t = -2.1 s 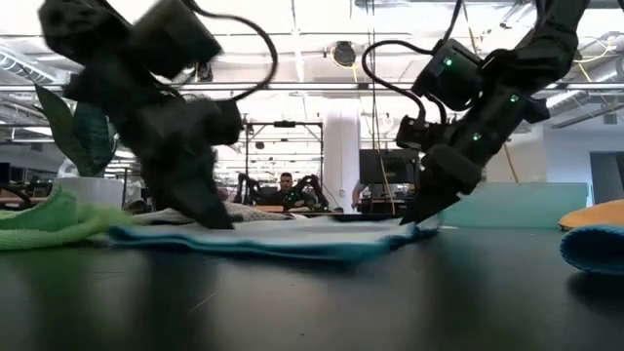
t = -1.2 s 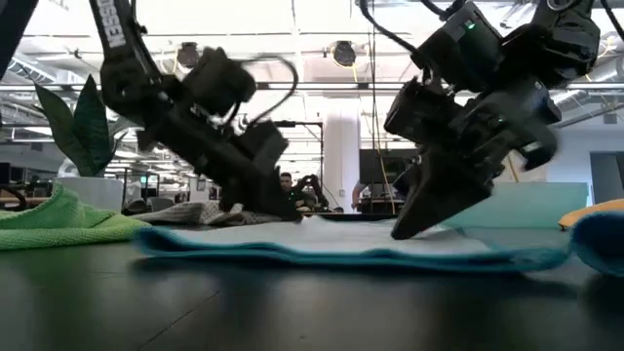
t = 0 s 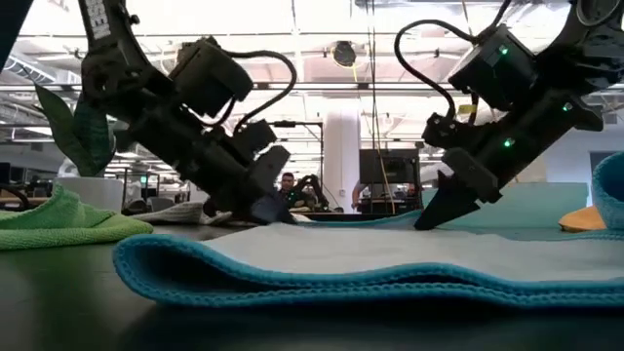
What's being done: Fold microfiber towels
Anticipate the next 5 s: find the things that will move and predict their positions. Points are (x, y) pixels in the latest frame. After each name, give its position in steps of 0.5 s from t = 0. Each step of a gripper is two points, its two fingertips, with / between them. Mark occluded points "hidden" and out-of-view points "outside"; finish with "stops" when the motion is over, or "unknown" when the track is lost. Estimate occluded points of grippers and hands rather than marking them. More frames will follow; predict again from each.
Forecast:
white towel with blue trim: (375, 261) (381, 259) (387, 256) (389, 255) (391, 255) (374, 249) (346, 242) (327, 241) (341, 240) (328, 240) (320, 239)
blue towel: (612, 193) (609, 197) (606, 200) (605, 201) (605, 201) (599, 212) (591, 229) (590, 235) stops
left gripper: (292, 225)/(295, 223) (296, 216)/(299, 214) (300, 207)/(303, 205) (302, 207)/(306, 204) (303, 208)/(307, 205) (276, 212)/(280, 209) (241, 213)/(245, 211) (245, 199)/(249, 196) (210, 203)/(215, 199) (172, 199)/(180, 191) (120, 212)/(168, 190)
right gripper: (418, 229)/(414, 226) (416, 220)/(412, 217) (413, 211)/(409, 208) (412, 207)/(409, 204) (412, 205)/(409, 201) (407, 204)/(404, 199) (391, 212)/(387, 207) (354, 242)/(348, 235) (364, 238)/(358, 231) (363, 240)/(357, 233) (354, 230)/(348, 223)

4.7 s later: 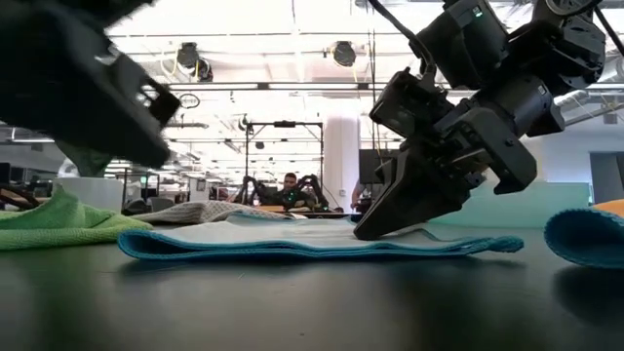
white towel with blue trim: (320, 239) (320, 239) (327, 238) (331, 238) (330, 238) (330, 238) (328, 238) (326, 238) (326, 239) (328, 234) (285, 234)
left gripper: (160, 167)/(169, 156) (93, 243)/(168, 213) (133, 239)/(176, 217) (135, 240)/(174, 218) (118, 249)/(179, 211) (155, 250)/(197, 212) (167, 218)/(189, 202) (107, 263)/(180, 216) (141, 259)/(193, 223) (174, 240)/(187, 226) (96, 241)/(146, 216)
right gripper: (361, 239)/(354, 232) (350, 223)/(344, 216) (349, 221)/(344, 214) (358, 200)/(351, 192) (372, 171)/(365, 164) (373, 176)/(367, 168) (384, 181)/(377, 174) (484, 237)/(428, 211) (489, 237)/(430, 215) (475, 256)/(432, 231) (438, 243)/(435, 228)

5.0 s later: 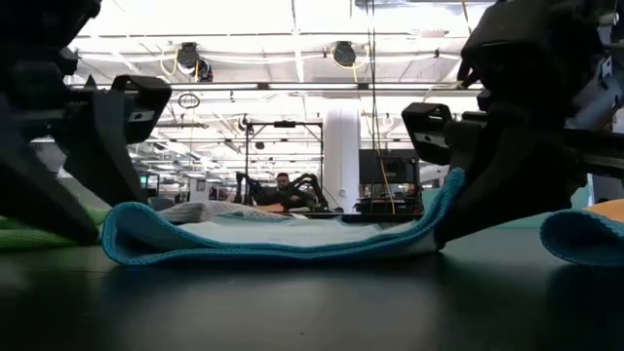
white towel with blue trim: (285, 234) (273, 224) (280, 214) (288, 204) (293, 201) (297, 203) (294, 206) (302, 206) (298, 199) (314, 184) (325, 190)
left gripper: (96, 241)/(146, 216) (113, 267)/(184, 218) (162, 249)/(201, 218) (211, 231)/(218, 217) (227, 225)/(221, 217) (221, 225)/(216, 217) (217, 204)/(213, 198) (210, 202)/(205, 195) (184, 173)/(180, 166) (192, 127)/(191, 121) (217, 137)/(218, 131)
right gripper: (438, 243)/(435, 228) (401, 195)/(396, 185) (389, 179)/(384, 170) (376, 162)/(373, 155) (374, 160)/(371, 153) (378, 167)/(375, 160) (390, 177)/(386, 172) (414, 182)/(410, 175) (427, 195)/(423, 187) (441, 138)/(438, 131) (425, 139)/(422, 134)

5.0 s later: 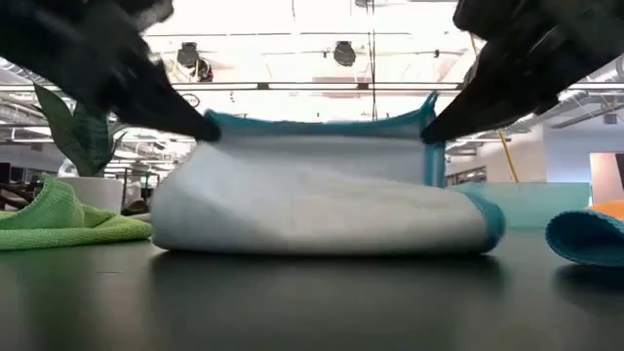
white towel with blue trim: (325, 190) (324, 203) (346, 141) (327, 209) (330, 214) (345, 168) (322, 208) (327, 211) (332, 215) (336, 218) (333, 221)
left gripper: (217, 137)/(218, 131) (232, 169)/(234, 164) (194, 43)/(195, 37) (231, 183)/(234, 178) (241, 180)/(244, 176) (184, 102)/(187, 97) (225, 170)/(228, 165) (231, 181)/(234, 176) (237, 193)/(240, 188) (243, 205)/(247, 200) (248, 205)/(253, 201)
right gripper: (425, 139)/(422, 134) (420, 170)/(416, 164) (513, 37)/(510, 29) (426, 180)/(422, 174) (424, 203)/(420, 197) (509, 111)/(504, 103) (411, 193)/(408, 187) (413, 195)/(409, 190) (415, 198)/(411, 192) (416, 200)/(412, 195) (415, 206)/(411, 202)

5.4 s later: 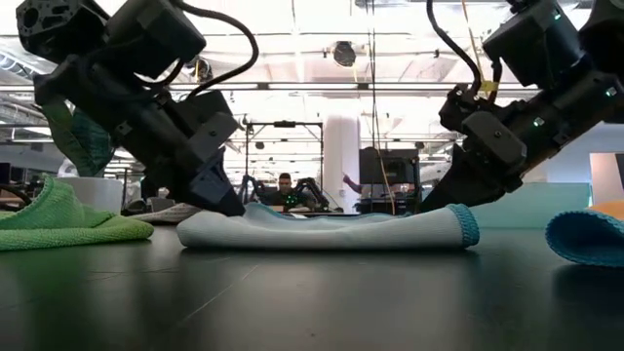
white towel with blue trim: (329, 229) (329, 229) (334, 230) (340, 231) (342, 231) (343, 232) (352, 233) (368, 233) (371, 233) (369, 233) (350, 236)
left gripper: (240, 214)/(245, 211) (256, 179)/(269, 168) (257, 197)/(266, 189) (257, 214)/(263, 209) (262, 200)/(266, 196) (262, 196)/(266, 192) (255, 204)/(262, 200) (249, 219)/(258, 213) (269, 210)/(275, 206) (277, 206)/(282, 202) (245, 216)/(250, 212)
right gripper: (419, 214)/(415, 210) (401, 170)/(397, 166) (402, 185)/(399, 180) (404, 200)/(400, 195) (393, 185)/(389, 178) (425, 186)/(415, 173) (429, 204)/(418, 190) (384, 226)/(379, 222) (369, 204)/(365, 199) (360, 188)/(356, 183) (374, 195)/(370, 190)

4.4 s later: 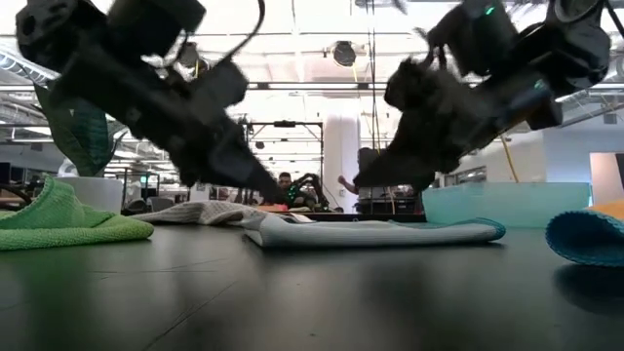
white towel with blue trim: (372, 233) (354, 235) (335, 238) (324, 239) (270, 235) (253, 234) (283, 233) (306, 232) (306, 227) (314, 228) (317, 228)
left gripper: (284, 204)/(289, 200) (251, 214)/(257, 210) (219, 225)/(225, 220) (225, 210)/(230, 205) (203, 220)/(209, 215) (241, 208)/(246, 204) (250, 197)/(255, 192) (254, 185)/(259, 180) (246, 214)/(252, 208) (254, 220)/(259, 214) (265, 222)/(270, 216)
right gripper: (357, 186)/(353, 181) (371, 194)/(367, 188) (386, 201)/(381, 196) (405, 210)/(400, 203) (388, 211)/(384, 206) (365, 190)/(360, 186) (374, 173)/(369, 167) (352, 177)/(345, 169) (310, 229)/(299, 215) (312, 220)/(297, 206) (310, 234)/(294, 218)

